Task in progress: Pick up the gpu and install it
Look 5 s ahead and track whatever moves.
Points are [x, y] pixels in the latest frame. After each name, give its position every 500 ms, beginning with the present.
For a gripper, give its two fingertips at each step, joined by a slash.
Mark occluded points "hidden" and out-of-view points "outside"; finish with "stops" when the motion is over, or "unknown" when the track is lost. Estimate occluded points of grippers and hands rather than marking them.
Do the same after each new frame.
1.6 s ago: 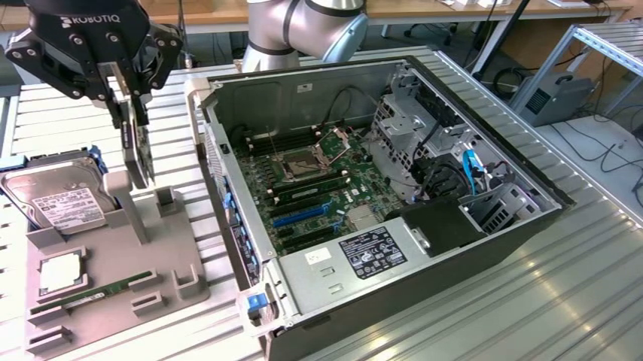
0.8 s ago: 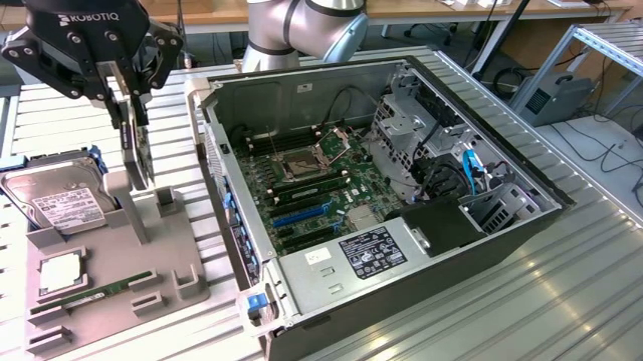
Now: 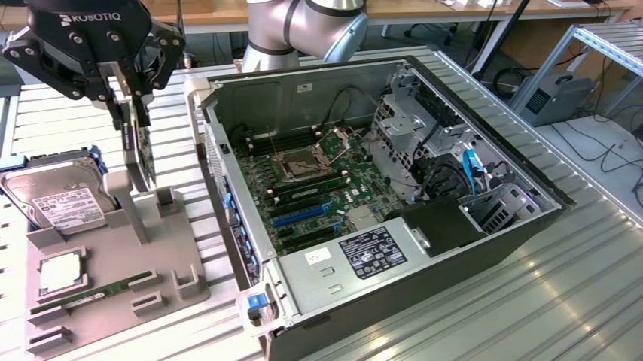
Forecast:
graphics card: [135, 137] [142, 139] [150, 140] [157, 141] [163, 142] [169, 144] [176, 144] [182, 144] [188, 143] [195, 142] [202, 142]
gripper: [143, 121]/[125, 124] [150, 122]/[132, 125] [157, 123]/[139, 126] [163, 125]/[146, 127] [170, 126]/[152, 129] [176, 127]/[158, 130] [182, 128]/[165, 130] [188, 126]/[170, 129] [195, 126]/[178, 128] [201, 126]/[184, 128] [209, 125]/[192, 127]

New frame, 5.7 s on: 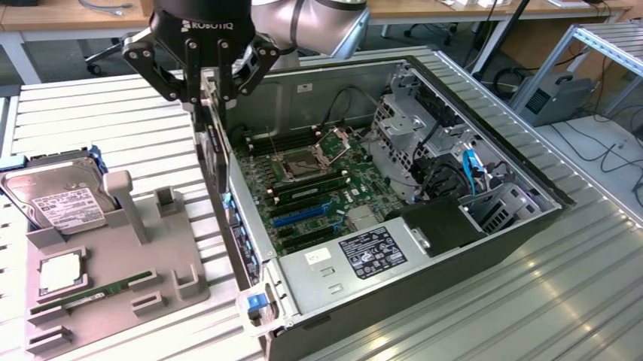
graphics card: [214, 141] [221, 141] [229, 141] [238, 141] [246, 141] [252, 142] [256, 142] [260, 142] [264, 142] [269, 142] [274, 140]
gripper: [219, 125]/[203, 126] [227, 124]/[210, 126] [235, 124]/[219, 125] [244, 123]/[228, 124] [251, 123]/[235, 124] [257, 124]/[242, 125] [264, 125]/[249, 125] [270, 125]/[256, 126] [270, 125]/[256, 126] [271, 125]/[256, 126] [279, 125]/[265, 126]

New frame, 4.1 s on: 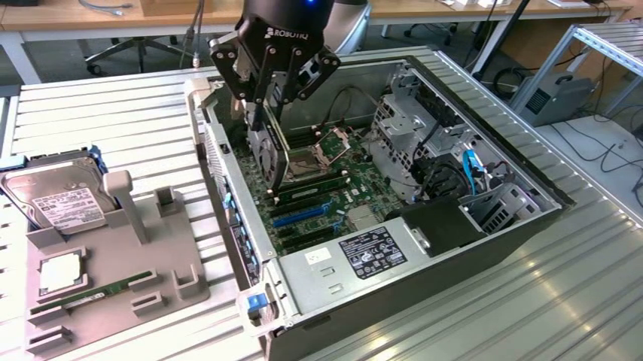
graphics card: [265, 142] [270, 141] [275, 140] [280, 139] [288, 138] [309, 139] [330, 139] [348, 139] [352, 139] [356, 137] [359, 135]
gripper: [270, 125]/[256, 126] [273, 125]/[258, 126] [281, 124]/[267, 126] [289, 123]/[275, 125] [289, 124]/[276, 126] [309, 127]/[296, 129] [336, 128]/[324, 130] [351, 130]/[339, 132] [354, 131]/[343, 133] [360, 131]/[349, 132] [361, 128]/[351, 130]

